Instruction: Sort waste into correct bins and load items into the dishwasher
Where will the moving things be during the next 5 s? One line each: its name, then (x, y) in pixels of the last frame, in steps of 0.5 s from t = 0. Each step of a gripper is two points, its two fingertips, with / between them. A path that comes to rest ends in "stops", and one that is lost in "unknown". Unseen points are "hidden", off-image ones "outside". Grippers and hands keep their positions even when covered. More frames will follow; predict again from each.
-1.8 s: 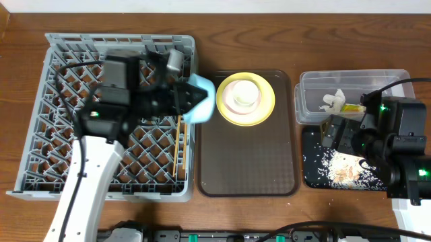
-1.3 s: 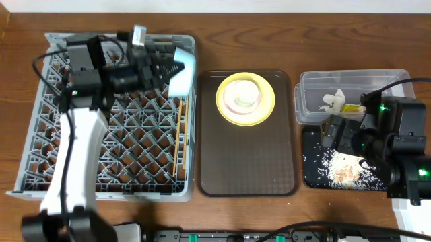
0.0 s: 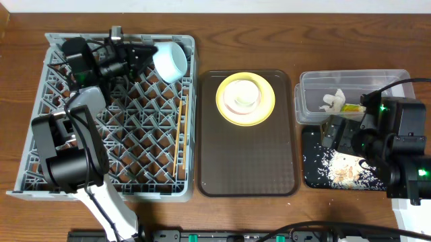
light blue bowl: (170, 62) (159, 52) (148, 54) (145, 58) (145, 58) (145, 58) (145, 58) hidden (145, 58) stops
left gripper: (158, 48)/(154, 54) (142, 46)/(140, 52) (137, 46)/(135, 55) (124, 28)/(121, 39) (145, 34)/(139, 49) (150, 40)/(145, 55) (154, 47)/(152, 61) (187, 61)/(185, 81) (259, 91)/(251, 108) (261, 87)/(250, 106) (252, 86)/(242, 105)

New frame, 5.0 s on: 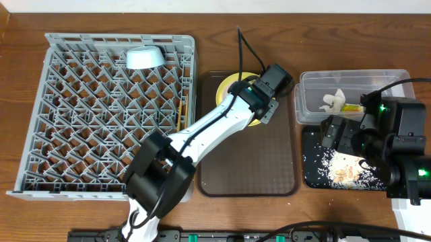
white cup: hidden hidden hidden (209, 58) (190, 70) (174, 88) (168, 89) (166, 89) (162, 91) (157, 93) (155, 94)
left gripper: (252, 86)/(242, 105) (250, 87)/(242, 102) (255, 77)/(249, 93) (219, 57)/(213, 74) (187, 59)/(177, 72) (171, 77)/(160, 89) (160, 80)/(152, 93) (154, 81)/(148, 94) (150, 79)/(147, 97) (146, 77)/(147, 99) (148, 76)/(150, 99)

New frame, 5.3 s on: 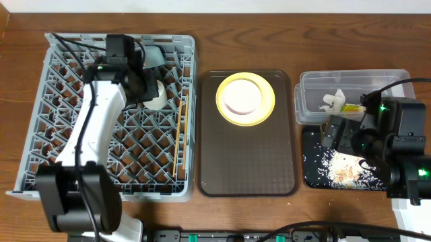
pale pink bowl: (242, 97) (242, 97) (242, 97) (242, 97) hidden hidden hidden (240, 97) (239, 98) (233, 96) (223, 81)
left gripper: (155, 77)/(155, 97) (155, 76)/(154, 96) (191, 73)/(187, 91) (241, 93)/(234, 110) (252, 101)/(245, 117) (248, 102)/(242, 116) (244, 101)/(238, 116) (243, 103)/(238, 116) (244, 106)/(240, 115) (243, 104)/(241, 111) (238, 88)/(235, 94)

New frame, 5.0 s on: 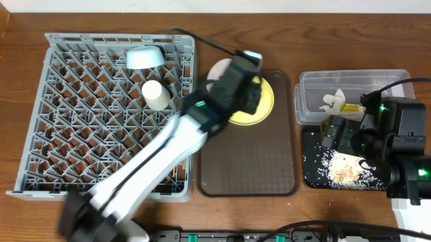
pale pink bowl: (227, 79) (178, 115) (167, 133) (159, 139) (155, 142) (146, 158) (142, 169) stops
left gripper: (241, 86)/(238, 93) (197, 108)/(192, 114) (178, 123)/(173, 128) (161, 126)/(157, 131) (150, 126)/(145, 131) (132, 129)/(126, 148) (125, 131)/(116, 158) (129, 138)/(122, 161) (131, 150)/(135, 167) (129, 155)/(136, 170) (131, 153)/(135, 169)

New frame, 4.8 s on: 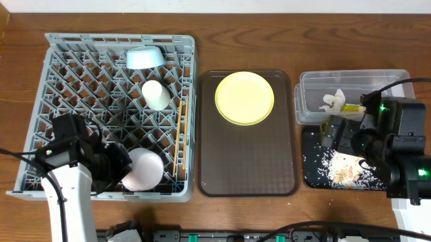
yellow plate: (244, 98) (244, 98) (244, 98) (244, 98) (244, 98) (244, 98) (239, 114) (234, 128) stops
left gripper: (127, 155)/(131, 169) (139, 151)/(143, 168) (139, 143)/(140, 159) (138, 120)/(138, 136) (215, 84)/(211, 102) (237, 98)/(232, 111) (239, 122)/(234, 133) (239, 132)/(234, 143) (249, 118)/(242, 131) (263, 122)/(257, 136) (267, 127)/(262, 139)

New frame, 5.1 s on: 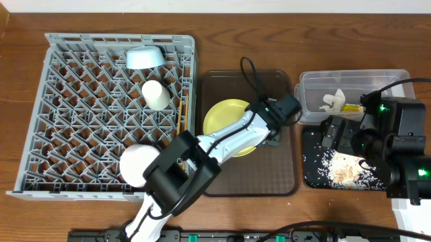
yellow plate: (234, 128) (232, 128) (240, 130) (245, 135) (246, 136) (246, 136) (248, 137) (254, 140) (261, 144) (235, 123) (200, 96)
left gripper: (267, 128)/(262, 139) (263, 129)/(259, 137) (270, 129)/(266, 137) (244, 111)/(235, 126) (252, 119)/(244, 133) (247, 132)/(239, 144) (239, 131)/(231, 141) (239, 133)/(232, 142) (240, 134)/(233, 143) (224, 122)/(218, 130) (204, 108)/(199, 114)

